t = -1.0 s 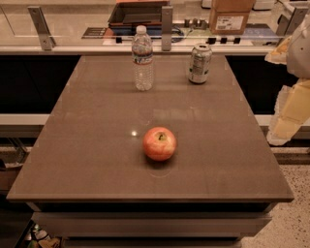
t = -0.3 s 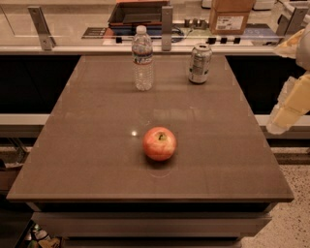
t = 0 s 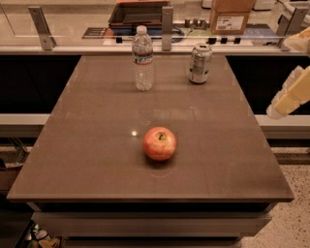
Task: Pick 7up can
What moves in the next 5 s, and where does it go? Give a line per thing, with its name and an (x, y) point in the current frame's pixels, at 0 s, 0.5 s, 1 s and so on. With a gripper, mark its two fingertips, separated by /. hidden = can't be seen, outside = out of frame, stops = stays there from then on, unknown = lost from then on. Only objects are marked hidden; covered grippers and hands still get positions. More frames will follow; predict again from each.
robot gripper: (272, 114)/(284, 43) (265, 99)/(287, 37) (252, 90)/(279, 37) (243, 88)/(274, 42) (235, 87)/(269, 45) (225, 85)/(258, 45) (215, 83)/(247, 46) (206, 79)/(238, 45) (201, 74)/(231, 44) (198, 73)/(227, 45) (194, 71)/(223, 45)

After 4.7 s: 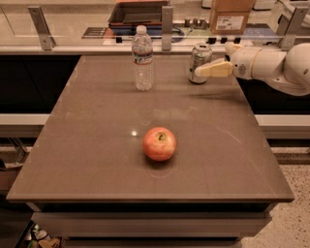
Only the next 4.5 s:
silver 7up can: (200, 63) (200, 63) (200, 63) (199, 62) (198, 61) (197, 60) (196, 58) (200, 47) (202, 35) (201, 27)
robot gripper: (197, 72)/(226, 46) (193, 71)/(221, 45) (189, 66)/(210, 46) (190, 63)/(204, 48) (189, 60)/(201, 48) (188, 59)/(200, 46) (187, 57)/(199, 45) (191, 47)/(203, 33) (192, 36)/(204, 20) (189, 29)/(203, 11)

